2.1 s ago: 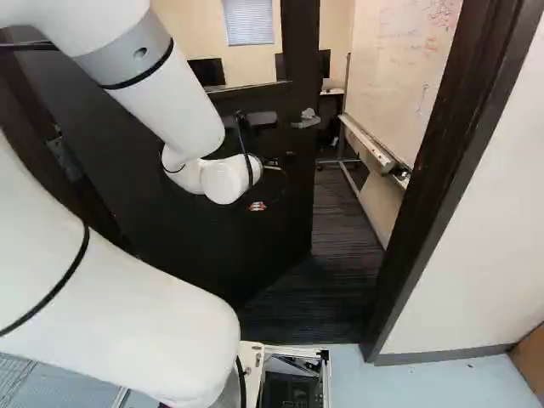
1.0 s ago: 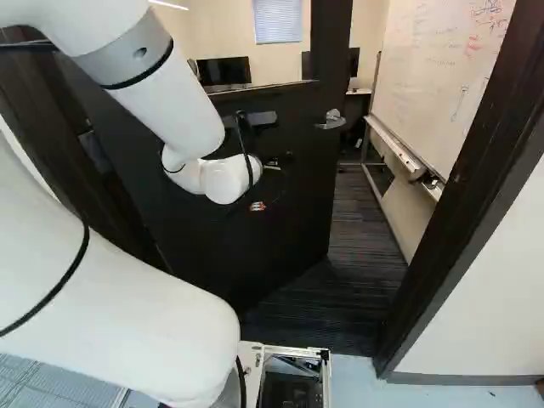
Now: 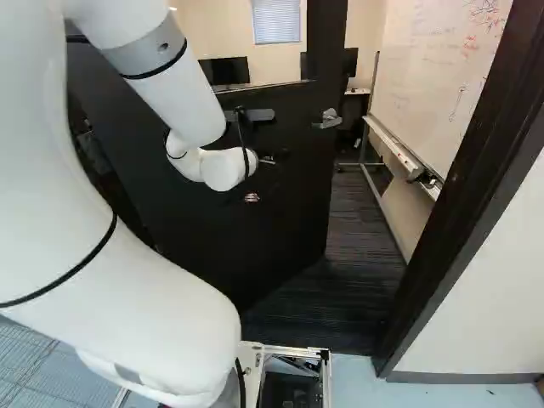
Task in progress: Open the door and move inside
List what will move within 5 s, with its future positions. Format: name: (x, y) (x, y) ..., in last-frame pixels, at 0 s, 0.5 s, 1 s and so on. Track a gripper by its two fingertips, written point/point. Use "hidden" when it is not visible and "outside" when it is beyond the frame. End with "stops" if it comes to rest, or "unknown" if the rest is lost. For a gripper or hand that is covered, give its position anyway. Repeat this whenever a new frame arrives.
dark wooden door with window: (224, 148) (219, 146) (215, 145) (210, 144) (206, 142) (201, 141) (195, 139) (189, 138) (182, 137) (174, 137) (167, 136)
black robot gripper: (246, 146)/(284, 150) (243, 145)/(280, 148) (240, 144)/(277, 147) (235, 142)/(271, 146) (229, 141)/(264, 144) (224, 140)/(259, 143) (217, 138)/(251, 142) (210, 137)/(243, 140) (202, 136)/(235, 139) (194, 135)/(227, 137) (186, 134)/(219, 137)

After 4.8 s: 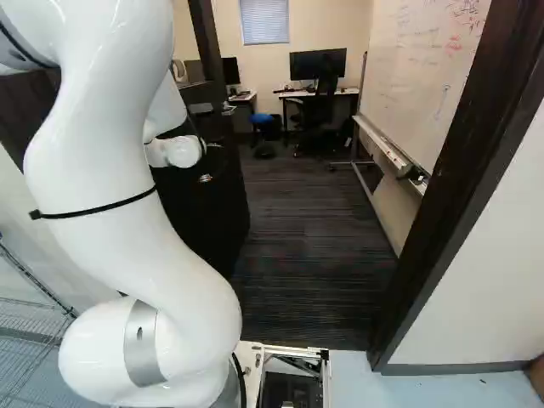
dark wooden door with window: (169, 136) (163, 135) (157, 134) (151, 133) stops
black robot gripper: (189, 134)/(222, 137) (183, 134)/(215, 137) (177, 133)/(209, 136) (171, 133)/(203, 136) (168, 133)/(200, 135) (171, 133)/(203, 136) (180, 133)/(213, 136) (190, 133)/(224, 136) (200, 134)/(234, 136) (208, 135)/(243, 137) (214, 137)/(251, 140)

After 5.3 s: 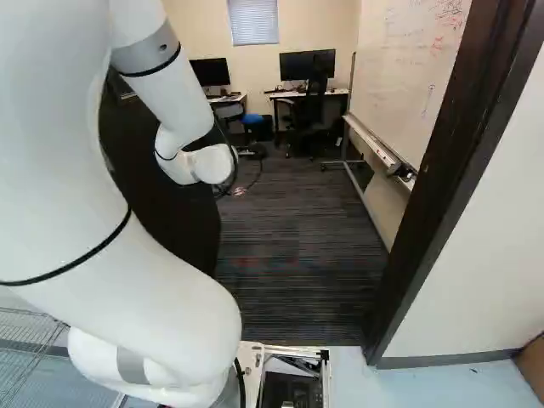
dark wooden door with window: (149, 133) (149, 133) (149, 133) (149, 133) (149, 133) (149, 133) (148, 134) (141, 139) (132, 146) (121, 154) (103, 170)
black robot gripper: (218, 139)/(256, 142) (227, 142)/(266, 145) (226, 146)/(267, 150) (224, 158)/(268, 161) (224, 175)/(269, 178) (223, 184)/(270, 188) stops

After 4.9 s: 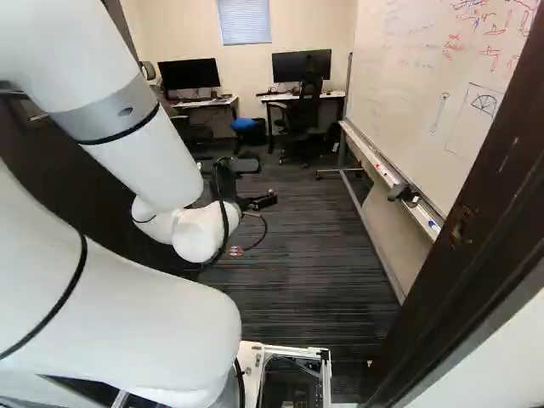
dark wooden door with window: (107, 167) (88, 186) (71, 208) (54, 235) (41, 266) (34, 298) (26, 329) (20, 360) (16, 383) (14, 394) (13, 400)

